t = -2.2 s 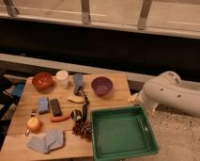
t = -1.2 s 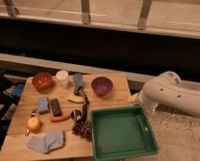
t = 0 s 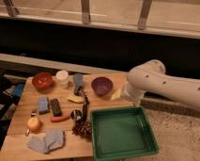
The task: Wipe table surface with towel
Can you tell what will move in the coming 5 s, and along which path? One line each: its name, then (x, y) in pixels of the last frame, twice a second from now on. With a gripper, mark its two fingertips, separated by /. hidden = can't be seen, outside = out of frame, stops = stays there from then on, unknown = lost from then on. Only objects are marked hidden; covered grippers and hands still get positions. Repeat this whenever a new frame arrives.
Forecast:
robot's right gripper: (115, 99)/(138, 104) (85, 110)/(110, 108) (80, 113)/(105, 110) (69, 113)/(94, 106) (49, 117)/(74, 106) (43, 128)/(67, 115) (42, 129)/(66, 117) (41, 135)/(64, 123) (40, 139)/(63, 127) (42, 141)/(65, 129) (49, 142)/(64, 134)

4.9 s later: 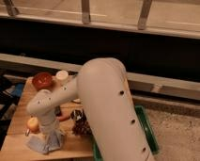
grey-blue towel: (46, 142) (46, 142) (49, 132) (51, 123) (49, 133) (45, 151) (48, 147) (53, 134) (47, 138) (45, 148) (53, 141)
robot's right gripper: (47, 142)/(65, 133) (54, 138)/(59, 136) (55, 127)/(57, 126) (59, 112)/(61, 112) (57, 125)/(59, 124) (52, 147)/(54, 146) (57, 142)/(58, 142) (63, 128)/(64, 127) (53, 131)/(55, 130) (52, 144)/(53, 143) (64, 135)/(65, 134)

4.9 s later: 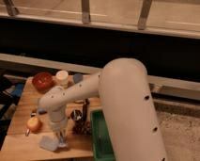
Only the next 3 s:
grey-blue towel: (52, 143) (54, 132) (45, 142) (46, 149) (54, 137) (52, 131) (46, 143)
robot's right gripper: (61, 138)/(63, 137) (63, 126)/(64, 126) (51, 135)/(53, 134) (54, 145)/(55, 145) (63, 131)/(65, 130) (62, 124)/(63, 123) (54, 137)/(56, 136)

